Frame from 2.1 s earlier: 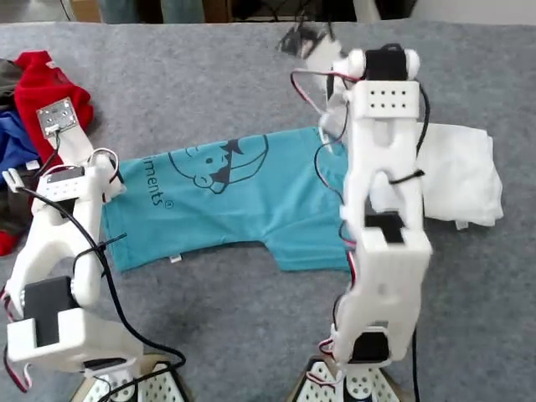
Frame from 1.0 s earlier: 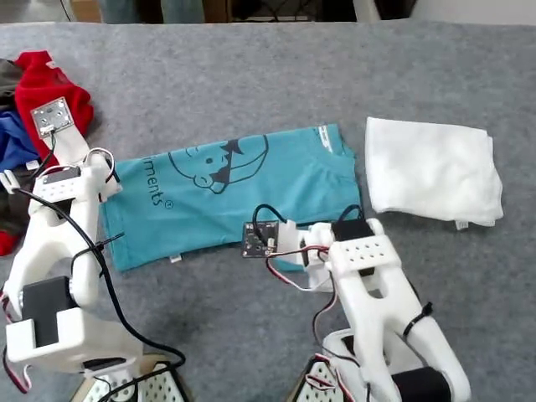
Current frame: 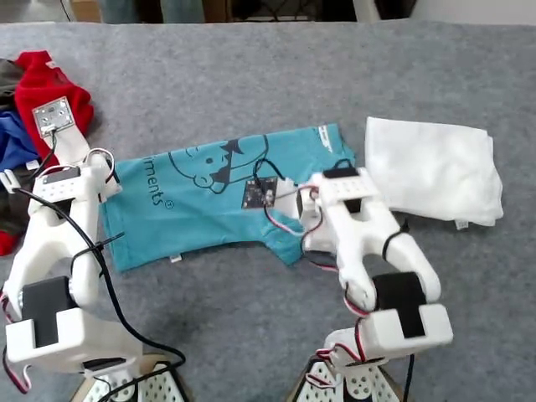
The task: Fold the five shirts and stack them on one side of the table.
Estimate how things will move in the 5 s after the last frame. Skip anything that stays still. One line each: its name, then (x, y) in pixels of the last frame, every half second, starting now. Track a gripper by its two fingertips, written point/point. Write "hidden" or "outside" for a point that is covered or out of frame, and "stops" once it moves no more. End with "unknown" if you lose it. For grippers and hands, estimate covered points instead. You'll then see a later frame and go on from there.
left gripper: (119, 183)/(116, 188) (119, 184)/(116, 189) (119, 185)/(116, 189) (119, 185)/(116, 189) (119, 185)/(116, 189) (119, 185)/(116, 189) (119, 185)/(116, 189) (119, 185)/(116, 189) (100, 180)/(93, 188) (126, 217)/(94, 229) (125, 223)/(89, 235)
right gripper: (316, 243)/(321, 238) (301, 200)/(306, 195) (285, 157)/(290, 152) (282, 151)/(294, 135) (262, 169)/(272, 159) (264, 161)/(273, 153) (281, 136)/(289, 128) (249, 179)/(257, 173) (276, 137)/(285, 130) (285, 166)/(293, 160) (284, 173)/(292, 167)

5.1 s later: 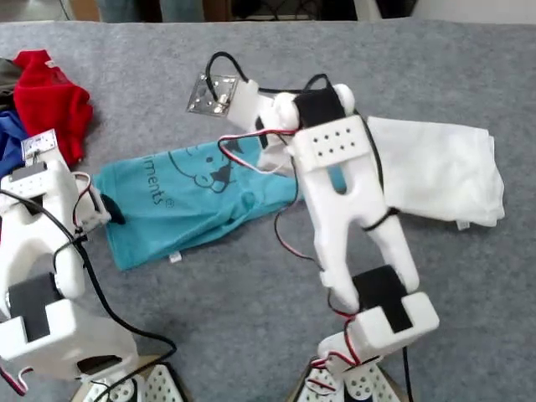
teal printed shirt: (224, 191) (224, 191) (224, 191) (224, 191) (211, 191) (198, 191) (186, 189) (219, 183) (233, 182) (235, 178) (236, 177)
left gripper: (123, 223)/(87, 234) (126, 209)/(89, 224) (137, 220)/(100, 233) (135, 220)/(102, 228) (118, 218)/(102, 222) (110, 204)/(104, 207) (117, 174)/(111, 177) (223, 169)/(217, 169) (268, 169)/(262, 168) (281, 159)/(274, 158) (286, 153)/(271, 154)
right gripper: (283, 173)/(291, 168) (283, 173)/(291, 168) (283, 173)/(291, 168) (286, 172)/(294, 166) (361, 144)/(370, 140) (411, 129)/(419, 125) (420, 131)/(428, 126) (427, 132)/(435, 128) (438, 134)/(446, 130) (438, 134)/(446, 130) (433, 133)/(442, 129)

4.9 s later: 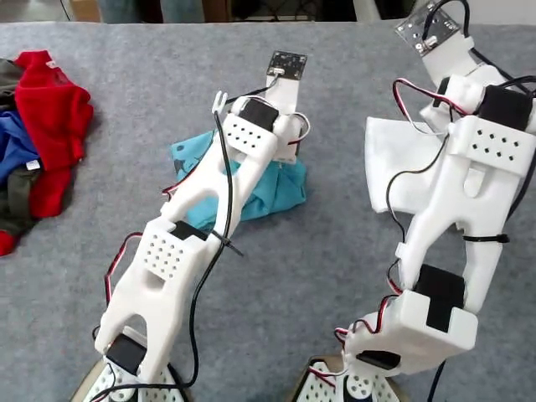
left gripper: (286, 157)/(276, 157) (284, 137)/(250, 144) (129, 137)/(107, 147) (106, 154)/(98, 159) (106, 154)/(98, 159) (106, 154)/(98, 159) (106, 153)/(98, 158) (108, 151)/(101, 156) (113, 151)/(106, 156) stops
right gripper: (438, 134)/(446, 130) (415, 131)/(423, 127) (289, 157)/(297, 151) (238, 161)/(245, 155) (240, 150)/(248, 144) (234, 163)/(241, 157) (260, 164)/(267, 159) (293, 164)/(300, 159) (272, 159)/(281, 153) (273, 173)/(281, 167) (295, 191)/(302, 186)

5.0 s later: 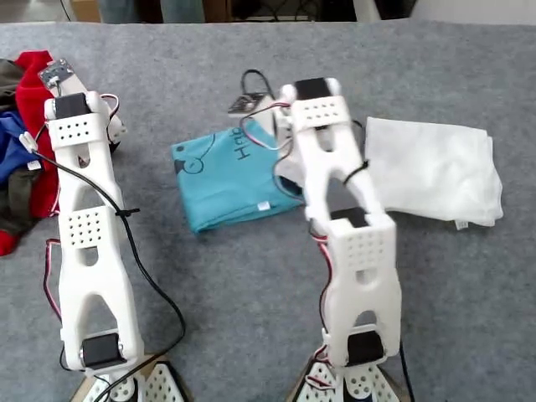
left gripper: (114, 151)/(106, 156) (114, 151)/(106, 156) (168, 120)/(161, 124) (169, 129)/(161, 133) (170, 140)/(162, 144) (173, 156)/(164, 157) (176, 170)/(168, 172) (179, 176)/(172, 176) (191, 187)/(180, 190) (204, 199)/(188, 203) (187, 170)/(162, 180)
right gripper: (295, 191)/(302, 186) (312, 162)/(322, 156) (282, 146)/(291, 141) (294, 135)/(303, 130) (301, 142)/(311, 137) (300, 176)/(313, 168) (302, 199)/(317, 190) (318, 179)/(332, 173) (328, 179)/(341, 172) (337, 178)/(350, 172) (331, 189)/(350, 175)

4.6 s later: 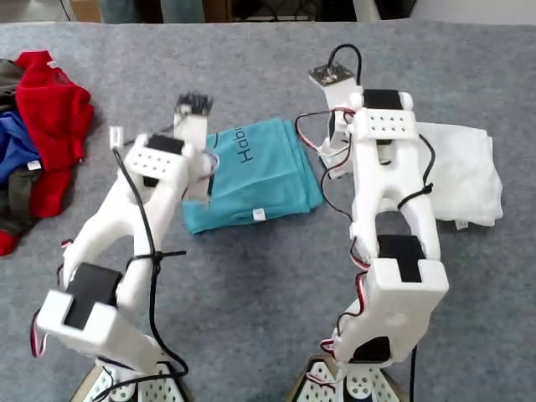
teal printed shirt: (245, 175) (245, 175) (245, 175) (244, 175) (243, 175) (243, 175) (243, 174) (286, 152) (338, 152) (389, 152) (441, 152)
left gripper: (206, 201)/(189, 206) (182, 162)/(156, 174) (168, 155)/(140, 169) (162, 156)/(136, 171) stops
right gripper: (339, 178)/(352, 172) (329, 192)/(350, 176) (301, 193)/(327, 176) (280, 200)/(309, 181) (278, 200)/(301, 182) (279, 199)/(295, 185) (282, 191)/(291, 183) (329, 151)/(338, 145) (380, 156)/(388, 151) (431, 162)/(439, 157) (482, 168)/(490, 163)

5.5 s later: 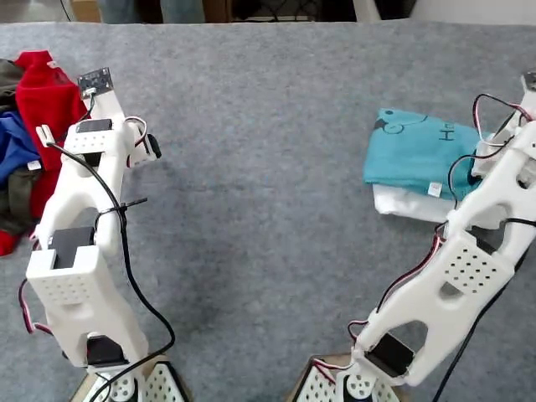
teal printed shirt: (435, 157) (443, 167) (446, 170) stops
dark olive-gray shirt: (10, 163) (10, 163) (10, 163) (11, 162) (11, 160) (18, 152) (74, 140) (195, 177) (215, 224) (213, 234) (209, 234)
blue shirt: (13, 147) (13, 147) (13, 147) (13, 146) (14, 146) (14, 146) hidden (54, 169) (59, 173) (59, 174) (54, 173)
red shirt: (44, 142) (44, 142) (44, 142) (44, 142) (45, 142) (47, 142) (53, 144) (57, 148) stops
left gripper: (159, 156)/(132, 171) (159, 156)/(132, 171) (148, 151)/(120, 166) (102, 139)/(81, 151) (48, 124)/(37, 133) (17, 105)/(12, 111) (111, 94)/(104, 102) (310, 159)/(301, 171) (273, 139)/(229, 183) (86, 158)/(59, 184) (60, 192)/(51, 198)
right gripper: (473, 180)/(482, 176) (484, 193)/(497, 184) (481, 175)/(502, 170) (452, 164)/(474, 161) (419, 157)/(439, 154) (390, 154)/(409, 152) (385, 167)/(404, 165) (385, 173)/(404, 171) (368, 172)/(386, 168) (254, 224)/(273, 212) (234, 258)/(254, 241)

